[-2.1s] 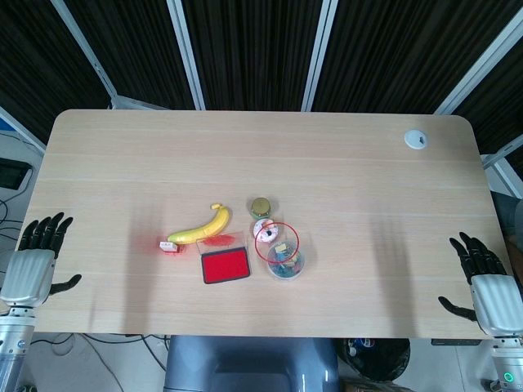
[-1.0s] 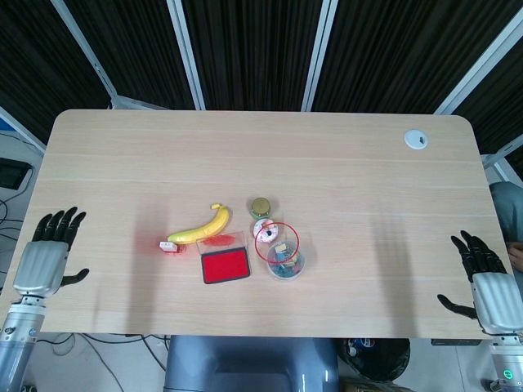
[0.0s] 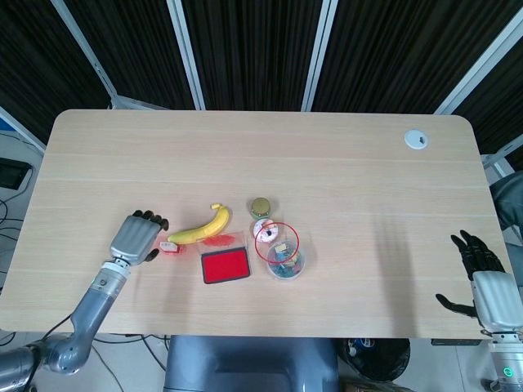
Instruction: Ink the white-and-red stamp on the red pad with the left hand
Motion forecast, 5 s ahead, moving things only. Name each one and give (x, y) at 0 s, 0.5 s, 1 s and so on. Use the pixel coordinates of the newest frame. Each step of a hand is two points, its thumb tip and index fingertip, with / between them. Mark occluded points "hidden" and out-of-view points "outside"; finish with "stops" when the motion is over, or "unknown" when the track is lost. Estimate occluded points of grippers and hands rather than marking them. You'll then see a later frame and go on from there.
white-and-red stamp: (168, 247) (168, 247) (168, 247) (168, 247) (169, 248) (179, 252) (195, 259) (210, 264) (215, 266) stops
left hand: (158, 251)/(167, 228) (169, 253)/(178, 235) (170, 255)/(177, 240) (168, 254)/(175, 241) (169, 253)/(175, 242) (180, 257)/(184, 247) (195, 264)/(200, 253) (211, 270)/(217, 259) (216, 272)/(221, 261) stops

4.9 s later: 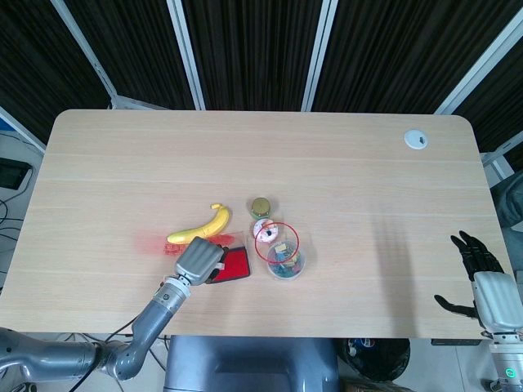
white-and-red stamp: (216, 265) (217, 265) (216, 266) (212, 265) (193, 259) (180, 256) (177, 255) (173, 255) (170, 254) stops
left hand: (217, 270)/(222, 260) (218, 270)/(223, 259) (218, 271)/(223, 260) (214, 271)/(218, 259) (194, 265)/(198, 254) (181, 262)/(185, 250) (178, 261)/(182, 249) (175, 261)/(179, 249) (171, 259)/(175, 247) (168, 259)/(174, 244) (159, 264)/(172, 229)

